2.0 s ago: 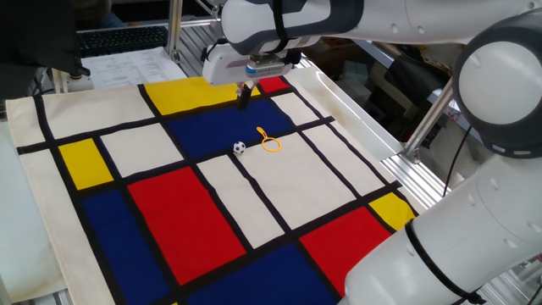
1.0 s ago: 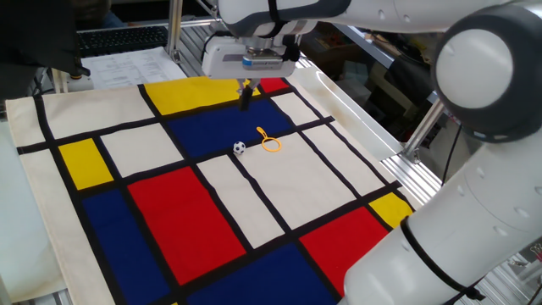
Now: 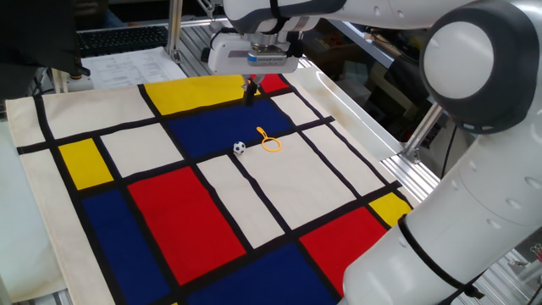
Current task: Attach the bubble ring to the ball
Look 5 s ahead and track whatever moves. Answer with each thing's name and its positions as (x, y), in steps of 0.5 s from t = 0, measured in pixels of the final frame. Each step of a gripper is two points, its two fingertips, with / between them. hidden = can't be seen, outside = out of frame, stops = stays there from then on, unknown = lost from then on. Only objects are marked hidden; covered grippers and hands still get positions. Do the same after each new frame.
robot gripper: (246, 105)/(250, 106) (246, 104)/(250, 105) (246, 104)/(250, 105) (246, 104)/(250, 104) (246, 104)/(249, 104) (245, 104)/(249, 105) (244, 103)/(247, 103) (247, 103)/(251, 103) (252, 106)/(255, 107) (254, 112)/(258, 112) (258, 116)/(261, 117)

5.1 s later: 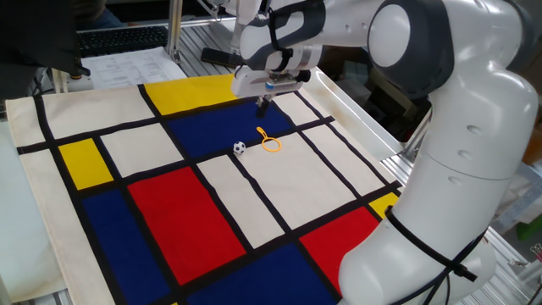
robot gripper: (258, 117)/(262, 118) (260, 119)/(263, 119) (262, 119)/(265, 120) (262, 120)/(265, 121) (262, 120)/(266, 121) (263, 120)/(266, 121) (263, 121)/(267, 122) (263, 123)/(267, 123) (263, 125)/(267, 126) (263, 130)/(267, 130) (262, 131)/(265, 131)

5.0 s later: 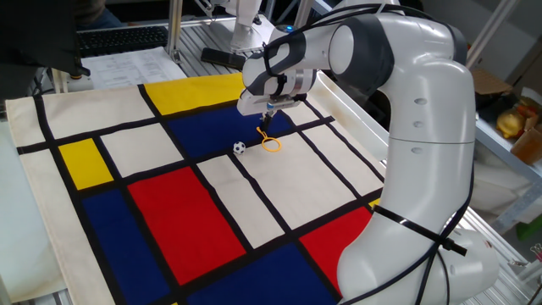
robot gripper: (262, 131)/(265, 131) (261, 131)/(265, 131) (259, 132)/(268, 130) (253, 133)/(273, 129) (250, 134)/(276, 128) (248, 137)/(275, 130) (248, 137)/(274, 130) (248, 137)/(274, 130) (249, 137)/(274, 131) (253, 136)/(270, 131) (256, 135)/(268, 132)

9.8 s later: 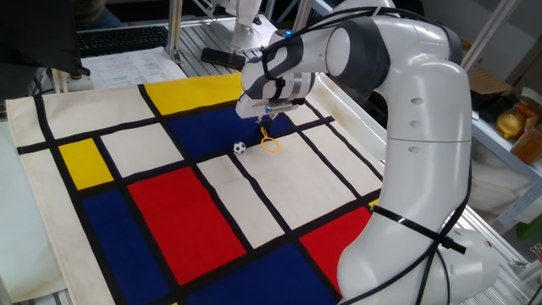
orange bubble ring with handle: (268, 141) (268, 141) (268, 141) (270, 141) (270, 137) (267, 136) (262, 134) (258, 135) (254, 137) (250, 139) (246, 142)
robot gripper: (257, 134)/(267, 131) (260, 133)/(265, 131) (260, 133)/(265, 131) (262, 132)/(267, 131) (263, 129)/(268, 128) (261, 127)/(267, 127) (258, 124)/(264, 125) (255, 125)/(262, 126) (251, 126)/(260, 128) (248, 128)/(258, 130) (245, 130)/(256, 133)

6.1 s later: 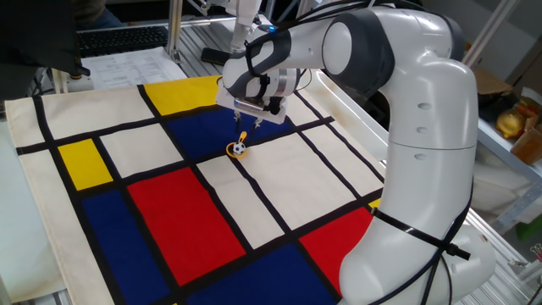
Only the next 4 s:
robot gripper: (237, 133)/(252, 137) (231, 130)/(258, 139) (229, 130)/(261, 140) (230, 130)/(263, 139) (231, 131)/(265, 138) (237, 129)/(269, 133) (244, 125)/(276, 127) stops

